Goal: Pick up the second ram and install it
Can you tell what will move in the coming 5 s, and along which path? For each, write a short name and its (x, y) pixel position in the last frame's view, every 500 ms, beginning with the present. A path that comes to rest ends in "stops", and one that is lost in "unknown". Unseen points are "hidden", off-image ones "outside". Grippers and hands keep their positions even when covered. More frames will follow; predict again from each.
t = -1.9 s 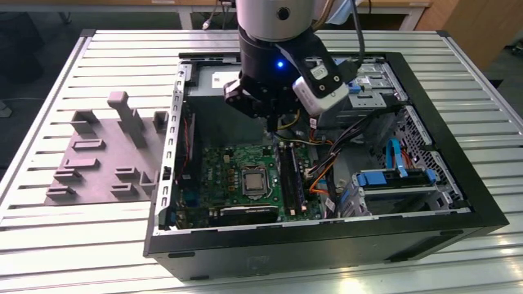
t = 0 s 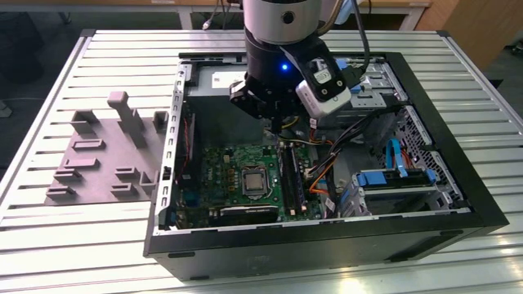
RAM stick: (276, 135) (277, 136) (278, 137) (279, 139) (279, 140) (279, 141) (279, 143) (279, 144) stops

